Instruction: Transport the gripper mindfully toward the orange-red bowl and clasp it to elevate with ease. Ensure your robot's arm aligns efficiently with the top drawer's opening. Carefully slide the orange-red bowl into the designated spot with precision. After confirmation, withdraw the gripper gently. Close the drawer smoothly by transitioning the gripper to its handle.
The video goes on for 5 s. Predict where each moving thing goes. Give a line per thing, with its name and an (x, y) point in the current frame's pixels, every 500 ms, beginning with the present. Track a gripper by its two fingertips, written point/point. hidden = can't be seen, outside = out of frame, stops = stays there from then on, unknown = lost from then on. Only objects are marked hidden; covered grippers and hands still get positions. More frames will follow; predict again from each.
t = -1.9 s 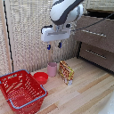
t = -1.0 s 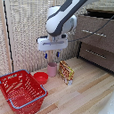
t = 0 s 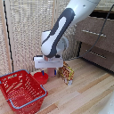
orange-red bowl: (41, 78) (41, 78) (41, 78) (42, 80) (41, 77) (41, 71) (41, 62) (41, 53) (43, 40) (46, 25) (54, 13)
yellow and red snack box: (66, 73) (67, 73) (68, 73) (69, 73) (68, 73) (67, 73) stops
gripper: (55, 73)/(44, 74) (54, 78)/(44, 79) (55, 81)/(44, 82) (52, 82)/(48, 82) (49, 79)/(49, 79) (49, 71)/(49, 71) (49, 62)/(49, 62) (49, 54)/(49, 54) (53, 39)/(52, 39) (55, 26)/(54, 26) (62, 13)/(61, 13)

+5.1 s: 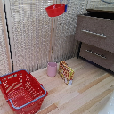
orange-red bowl: (55, 10) (68, 2) (78, 1) (87, 0) (95, 2) (101, 7) (103, 11) hidden hidden hidden hidden
gripper: (64, 10)/(64, 10) (78, 2)/(77, 2) outside outside (107, 0)/(106, 0) (112, 6)/(112, 6) outside outside/(112, 9) outside/(109, 4) outside/(103, 2) (112, 0)/(100, 0)

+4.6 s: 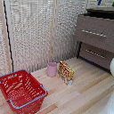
gripper: outside/(102, 2) outside outside outside outside/(97, 4) (102, 6)/(89, 14) (95, 11)/(84, 20) (91, 15)/(81, 25) (88, 21)/(80, 31) (90, 28)/(82, 37) (92, 26)/(85, 36)

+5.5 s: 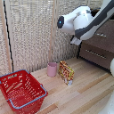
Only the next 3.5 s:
brown drawer with metal handle: (95, 32) (96, 32) (96, 32) (97, 31) (98, 29) (100, 28) (101, 28) (103, 27)
gripper: (94, 28)/(87, 38) (97, 27)/(91, 37) (98, 29)/(94, 35) (98, 31)/(97, 33) (101, 28)/(100, 29) (104, 28)/(103, 30) (107, 28)/(106, 30) (109, 28)/(108, 29)

